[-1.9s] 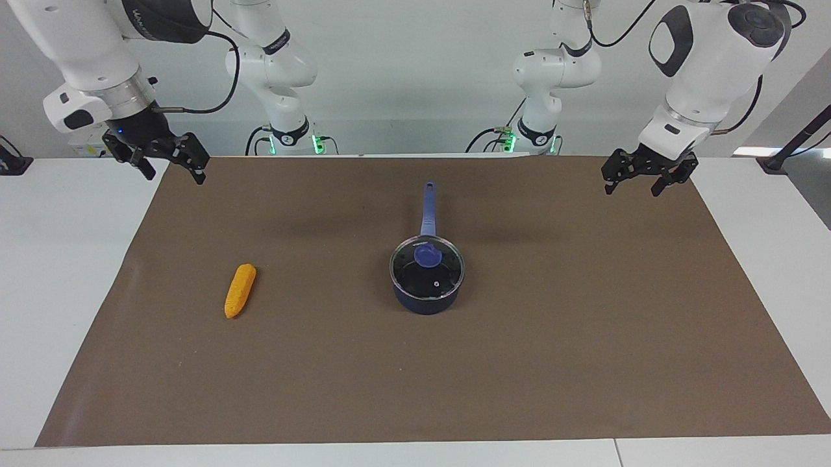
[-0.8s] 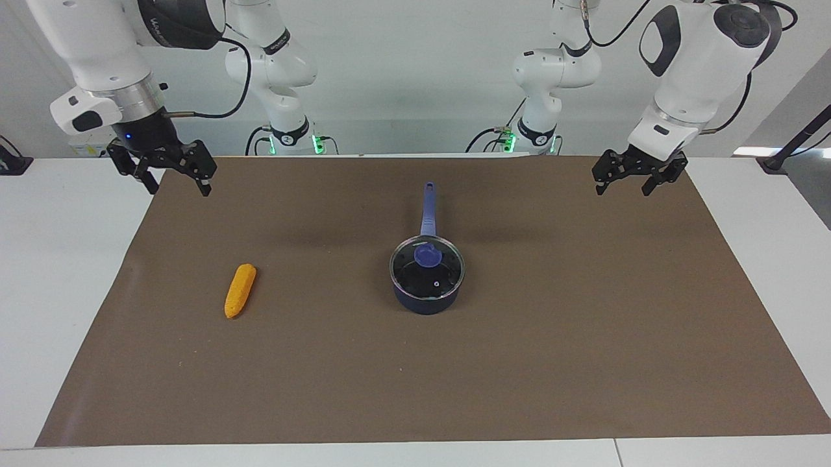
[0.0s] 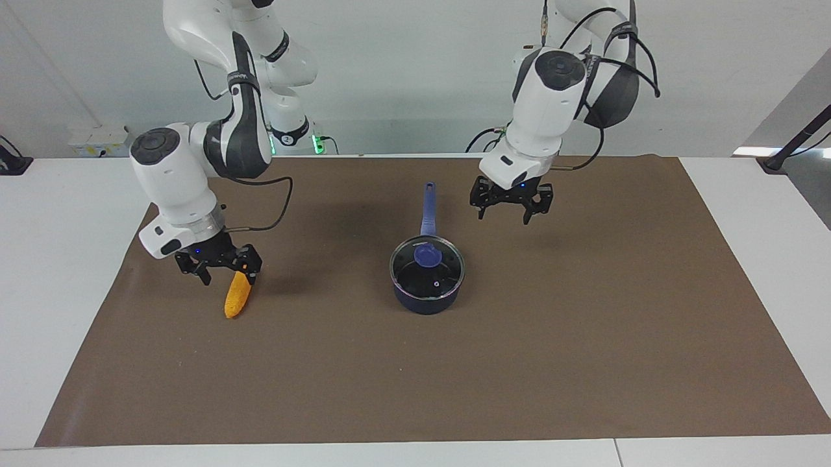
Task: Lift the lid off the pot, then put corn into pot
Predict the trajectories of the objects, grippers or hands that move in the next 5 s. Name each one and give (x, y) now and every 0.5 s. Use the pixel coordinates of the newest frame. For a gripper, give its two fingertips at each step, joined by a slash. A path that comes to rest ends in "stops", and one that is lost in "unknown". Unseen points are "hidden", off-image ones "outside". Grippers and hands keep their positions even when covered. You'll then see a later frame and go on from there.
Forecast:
yellow corn cob: (240, 291) (240, 291) (240, 291) (243, 292) (247, 283) (253, 255) (275, 231) (280, 230) stops
robot's left gripper: (484, 217)/(526, 221) (429, 236)/(468, 241) (396, 246)/(434, 249) (399, 249)/(437, 250) (402, 251)/(440, 250) (406, 260)/(444, 258) (410, 262)/(447, 260) (413, 263)/(449, 261) stops
robot's right gripper: (209, 282)/(251, 282) (220, 291)/(257, 291) (227, 292)/(257, 293) (237, 292)/(252, 292) (238, 284)/(254, 283) (246, 251)/(264, 249) (265, 230)/(285, 227) stops

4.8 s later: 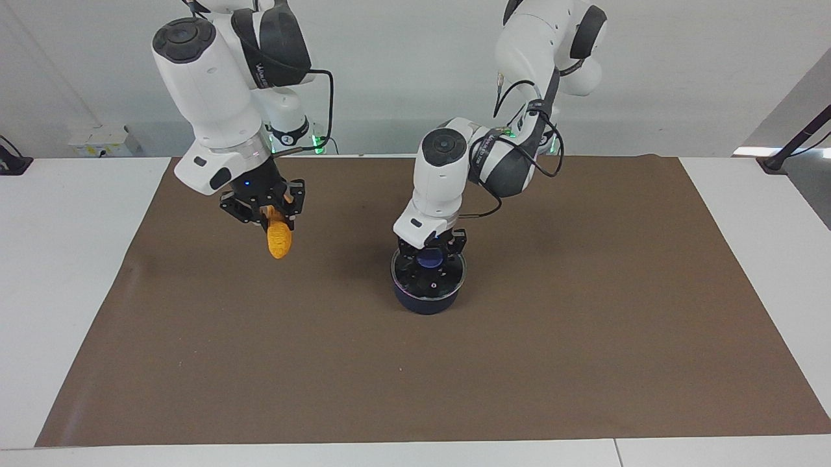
yellow corn cob: (278, 230) (295, 229) (366, 239) (414, 263) (423, 278) stops
glass lid with blue knob: (427, 269) (441, 259) (493, 256) (572, 262) (618, 270) (611, 275) (604, 277) stops
robot's left gripper: (415, 263)/(441, 262) (421, 253)/(448, 251) (479, 245)/(508, 244) (570, 258)/(599, 259) (610, 266)/(637, 269) (603, 271)/(629, 274) (596, 269)/(621, 272) (592, 267)/(628, 272) (608, 260)/(647, 265) (630, 224)/(673, 227) (627, 185)/(669, 185)
robot's right gripper: (269, 230)/(289, 227) (274, 229)/(293, 226) (370, 234)/(389, 232) (420, 273)/(437, 272) (413, 277)/(429, 276) (390, 270)/(429, 270) (264, 233)/(311, 237) (183, 180)/(230, 185) (150, 175)/(196, 180) (156, 174)/(204, 178) (158, 165)/(205, 168)

